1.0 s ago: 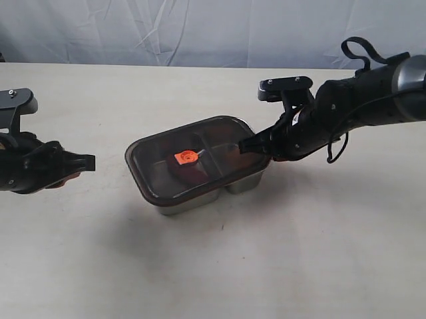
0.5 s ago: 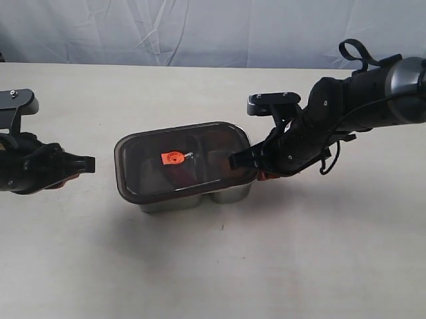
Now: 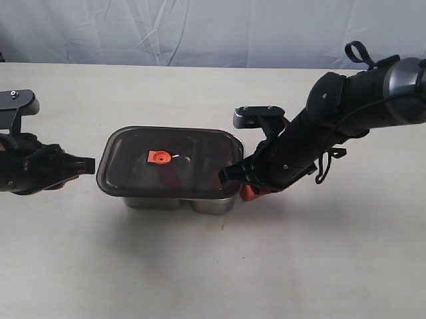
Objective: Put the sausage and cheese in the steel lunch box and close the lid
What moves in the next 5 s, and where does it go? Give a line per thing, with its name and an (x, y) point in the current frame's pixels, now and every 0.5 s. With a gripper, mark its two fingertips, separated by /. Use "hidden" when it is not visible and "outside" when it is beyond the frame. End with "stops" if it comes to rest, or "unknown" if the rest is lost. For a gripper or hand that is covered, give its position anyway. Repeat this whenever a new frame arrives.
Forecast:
dark transparent lid with orange valve: (170, 162) (171, 162) (171, 161) (178, 160) stops
robot's left gripper: (68, 170)/(83, 169) (69, 158)/(82, 158) (94, 157)/(105, 158) (107, 165)/(118, 166) (91, 155)/(103, 155) (88, 157)/(100, 157) (101, 133)/(113, 134) (121, 159)/(132, 161) (123, 154)/(134, 157) (121, 143)/(133, 145) (94, 59)/(95, 59)
robot's right gripper: (243, 197)/(243, 197) (256, 182)/(256, 182) (260, 181)/(260, 181) (260, 182)/(260, 182) (270, 169)/(270, 169) (273, 163)/(273, 163) (231, 152)/(231, 152) (225, 158)/(225, 158) (227, 171)/(227, 171) (225, 149)/(225, 149) (265, 70)/(265, 70)

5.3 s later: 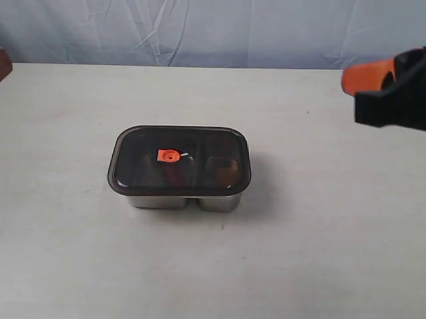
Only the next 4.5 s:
robot's left gripper: (11, 60)/(11, 60) outside outside outside outside outside outside stops
robot's right gripper: (347, 82)/(347, 82) outside outside outside outside (391, 235)/(391, 235) (388, 231)/(388, 231) stops

